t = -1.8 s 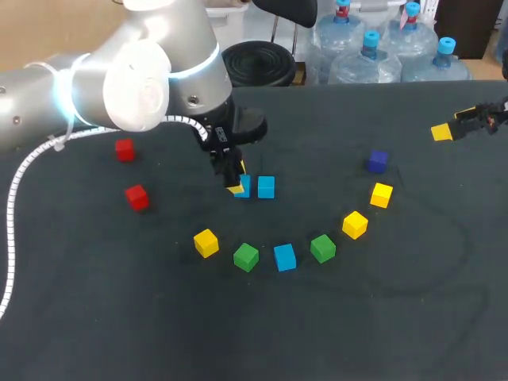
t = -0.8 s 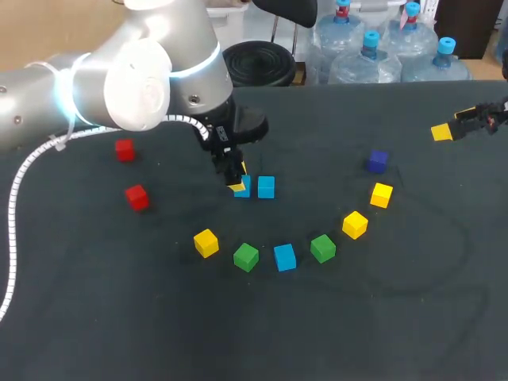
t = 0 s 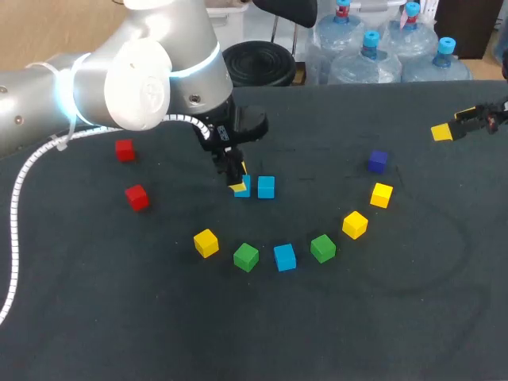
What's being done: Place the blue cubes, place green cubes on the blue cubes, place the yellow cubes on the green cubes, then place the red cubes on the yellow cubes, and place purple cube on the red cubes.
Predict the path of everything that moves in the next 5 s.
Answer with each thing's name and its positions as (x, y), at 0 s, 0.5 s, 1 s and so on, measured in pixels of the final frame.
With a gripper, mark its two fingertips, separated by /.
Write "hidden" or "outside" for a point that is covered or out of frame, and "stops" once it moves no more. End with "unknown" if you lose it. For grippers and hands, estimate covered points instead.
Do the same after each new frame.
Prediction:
robot's left gripper: (242, 175)/(241, 188) (242, 176)/(241, 187) (242, 167)/(240, 196) (228, 156)/(226, 188) (207, 161)/(205, 194) (201, 156)/(198, 191) (195, 158)/(192, 194) stops
robot's right gripper: (435, 135)/(458, 121) (435, 135)/(458, 121) (435, 135)/(458, 121) (435, 135)/(458, 121) (435, 135)/(458, 121) (435, 135)/(458, 121) (435, 135)/(458, 121) (435, 135)/(458, 121) (433, 140)/(453, 124) (418, 182)/(419, 152) (400, 210)/(392, 171)

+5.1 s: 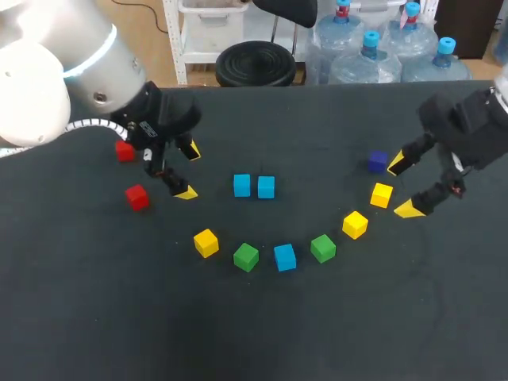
blue cube: (285, 257) (285, 257) (285, 257) (285, 257) (285, 257) (285, 257) (285, 257) (285, 257) (286, 255) (291, 236) (297, 217)
robot's right gripper: (399, 212)/(393, 173) (398, 214)/(392, 174) (371, 238)/(354, 195) (340, 264)/(317, 223) (315, 276)/(294, 236) (306, 271)/(285, 232) (297, 262)/(288, 244) (294, 266)/(288, 248) (294, 264)/(290, 250) (292, 251)/(288, 237) (304, 225)/(302, 211)

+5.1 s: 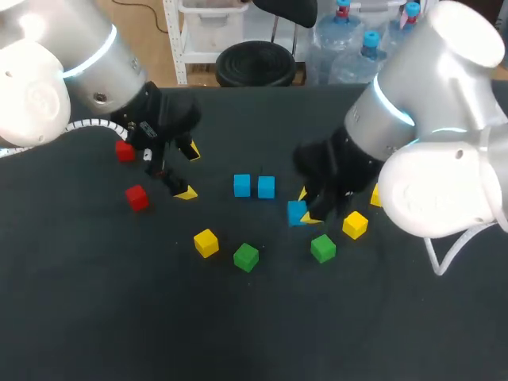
blue cube: (298, 214) (301, 195) (297, 185) (296, 183) (297, 183) (294, 183) (292, 184) (291, 184) (293, 185) stops
robot's right gripper: (306, 220)/(304, 205) (309, 201)/(307, 188) (304, 191)/(303, 178) (304, 188)/(302, 175) (305, 188)/(303, 176) (303, 192)/(301, 179) (298, 190)/(297, 177) (299, 189)/(297, 176) (300, 191)/(299, 179) stops

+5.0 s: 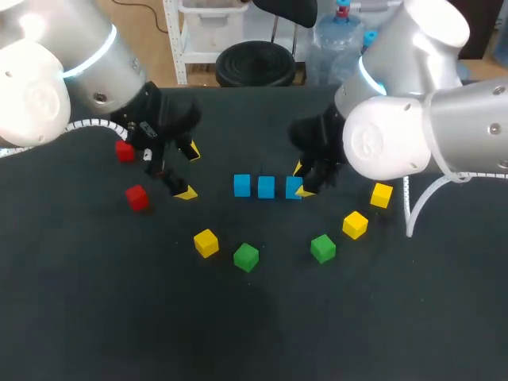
robot's left gripper: (195, 158)/(192, 194) (195, 158)/(192, 194) (195, 158)/(192, 194) (195, 158)/(192, 194) (195, 158)/(192, 194) (195, 158)/(192, 194) (195, 158)/(192, 194) (199, 157)/(195, 193) (221, 185)/(201, 224) (228, 212)/(202, 251) (245, 228)/(216, 266)
robot's right gripper: (300, 193)/(299, 177) (299, 191)/(298, 179) (299, 193)/(297, 178) (304, 195)/(301, 160) (324, 185)/(322, 151) (352, 184)/(351, 150) (364, 186)/(364, 151) stops

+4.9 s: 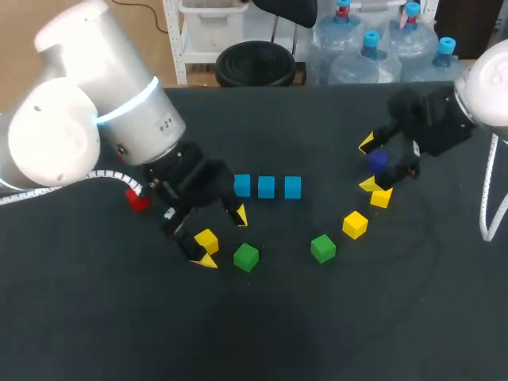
green cube: (246, 257) (246, 257) (246, 257) (246, 257) (247, 257) (250, 244) (247, 220) (245, 195) (247, 182) (252, 175) (254, 175)
robot's left gripper: (242, 224)/(214, 263) (255, 233)/(226, 270) (253, 233)/(226, 266) (254, 240)/(234, 264) (250, 243)/(237, 259) (251, 239)/(242, 251) (244, 207)/(239, 220) (239, 183)/(237, 196) (242, 171)/(241, 183) (246, 165)/(245, 177) (250, 165)/(249, 177)

